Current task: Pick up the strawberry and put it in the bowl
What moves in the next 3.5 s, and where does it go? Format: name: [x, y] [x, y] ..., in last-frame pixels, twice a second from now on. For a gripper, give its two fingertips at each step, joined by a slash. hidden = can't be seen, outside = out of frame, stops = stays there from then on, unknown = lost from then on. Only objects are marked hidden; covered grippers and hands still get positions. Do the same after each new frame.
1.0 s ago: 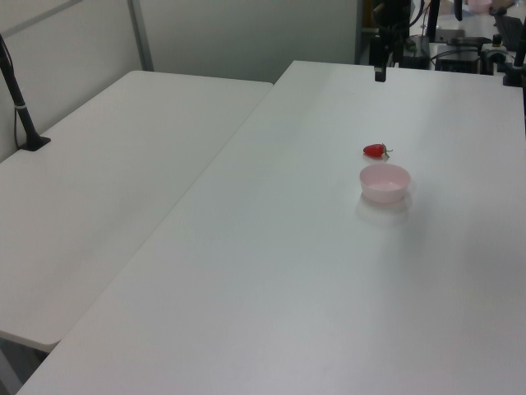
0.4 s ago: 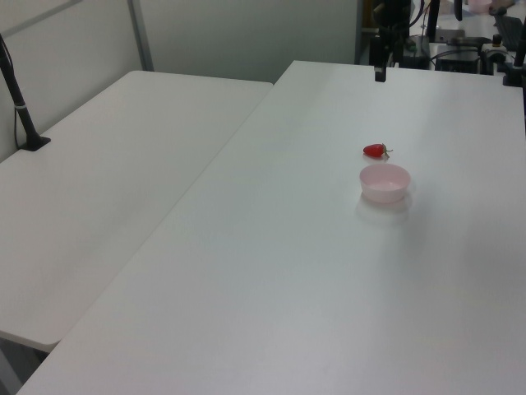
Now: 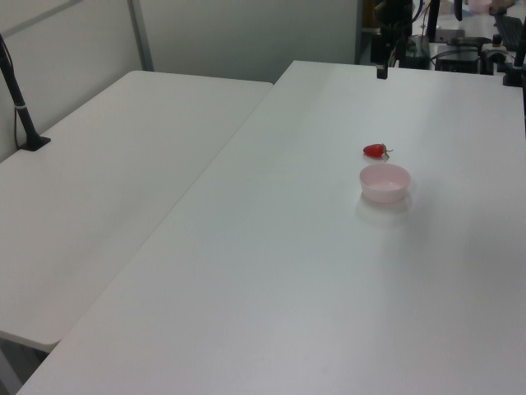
red strawberry: [376, 151] [376, 151] [375, 151] [369, 152] [372, 150] [384, 132] [392, 156] [377, 186]
gripper: [399, 60]/[382, 78] [400, 68]/[380, 84] [386, 119]/[368, 134] [376, 146]/[364, 157] [375, 149]/[367, 157] [387, 130]/[379, 138] [398, 153]/[392, 163] [389, 149]/[378, 168]

